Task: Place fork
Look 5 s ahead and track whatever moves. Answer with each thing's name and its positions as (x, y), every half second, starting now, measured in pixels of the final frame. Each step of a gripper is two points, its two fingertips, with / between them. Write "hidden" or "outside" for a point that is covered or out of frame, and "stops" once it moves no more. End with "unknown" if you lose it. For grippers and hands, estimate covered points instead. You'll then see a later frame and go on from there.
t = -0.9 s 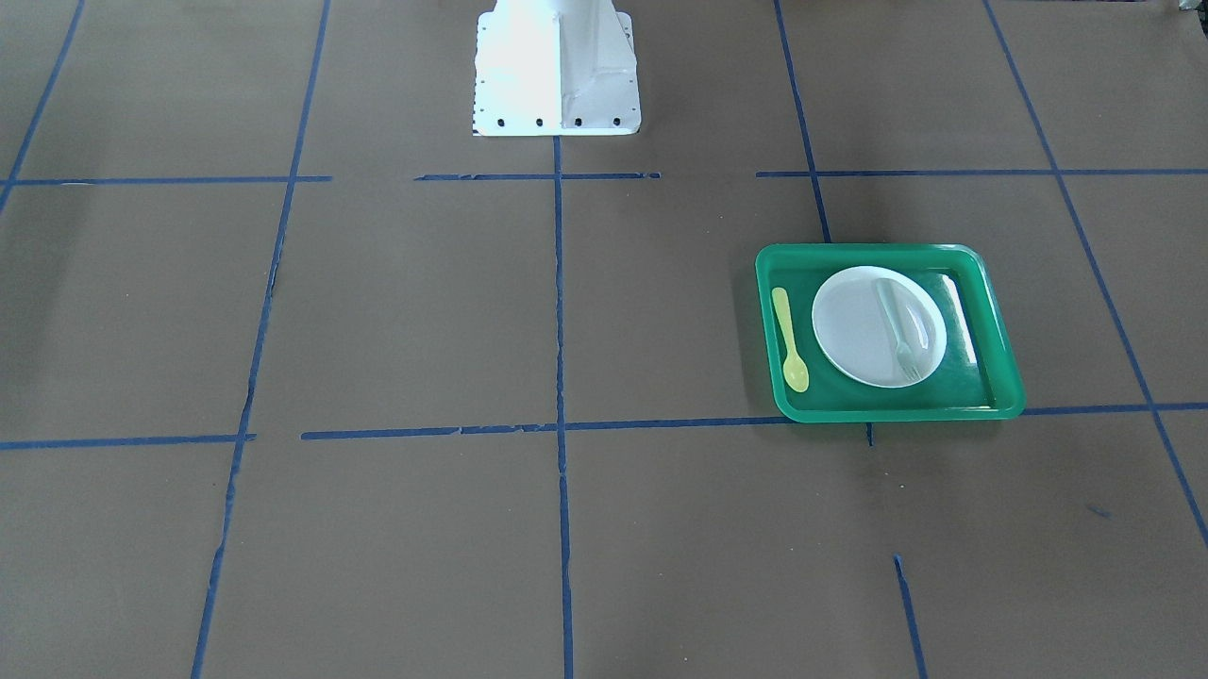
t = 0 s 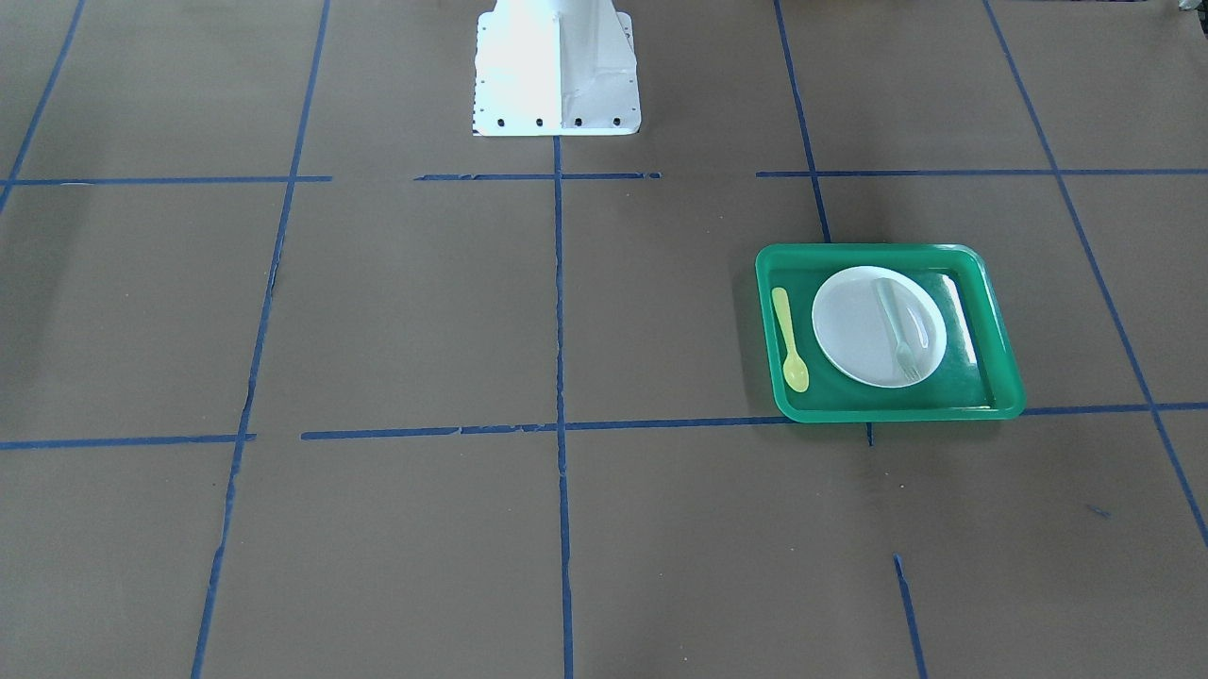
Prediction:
pale plastic fork: (899, 326) (899, 326) (899, 326) (899, 326) (899, 326) (899, 326) (899, 326) (907, 331) (915, 335) (932, 339) (963, 342)
robot's left gripper: outside outside (1175, 272)/(1100, 264) (1002, 310)/(935, 300) (946, 328)/(886, 321) (929, 327)/(876, 322) (915, 329)/(867, 324) (901, 329)/(878, 327) (901, 330)/(891, 329) (947, 334)/(936, 333) (983, 341)/(972, 340)

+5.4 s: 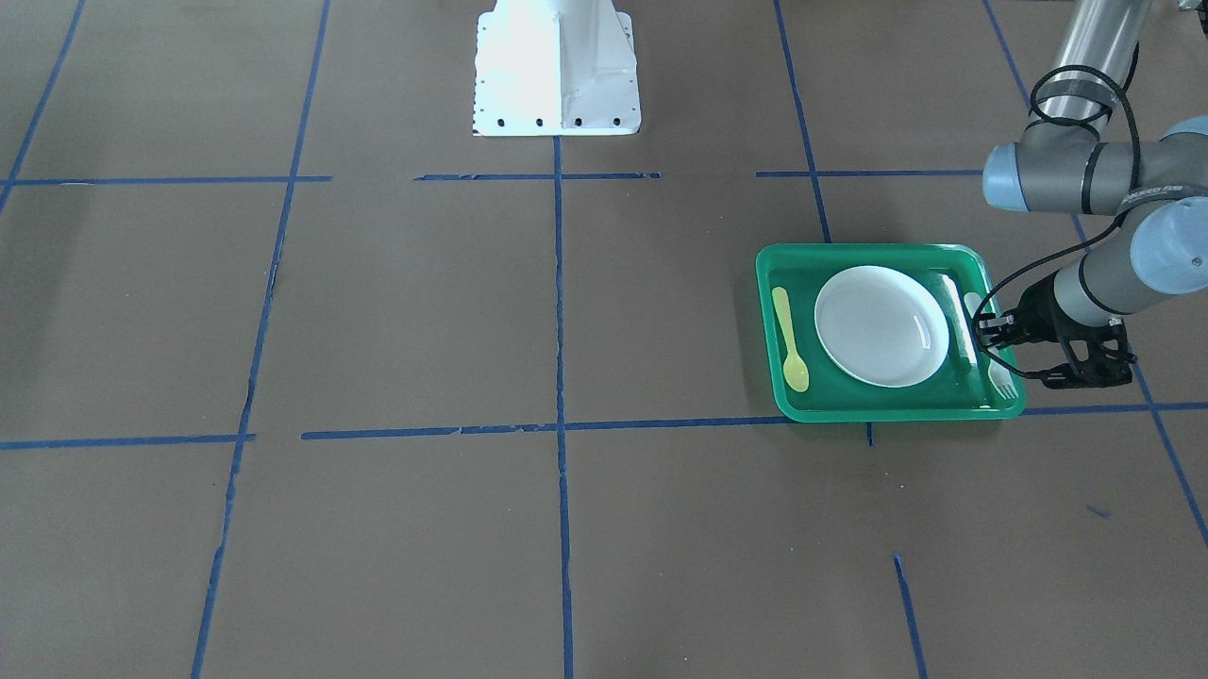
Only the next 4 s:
robot's left gripper: (988, 344)/(977, 345) (980, 347)/(969, 347) (986, 345)/(956, 346) (1092, 357)/(1036, 355) outside outside outside outside outside

